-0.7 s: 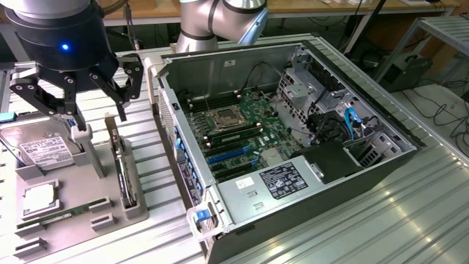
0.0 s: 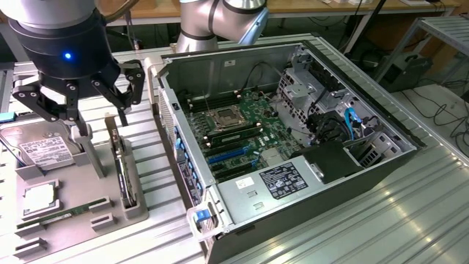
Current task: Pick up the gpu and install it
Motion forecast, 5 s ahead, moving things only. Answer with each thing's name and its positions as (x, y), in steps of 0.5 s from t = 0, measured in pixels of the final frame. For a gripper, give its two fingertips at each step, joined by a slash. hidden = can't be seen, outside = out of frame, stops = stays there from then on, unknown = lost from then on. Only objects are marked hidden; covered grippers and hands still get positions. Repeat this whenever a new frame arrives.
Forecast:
gripper: (123, 123)/(87, 131) (124, 126)/(89, 134) (125, 128)/(90, 137) (125, 130)/(91, 138) (126, 132)/(91, 140) (126, 134)/(92, 143) (127, 136)/(93, 145) (127, 138)/(94, 147) (129, 142)/(96, 151) (129, 145)/(97, 154) (130, 148)/(99, 157)

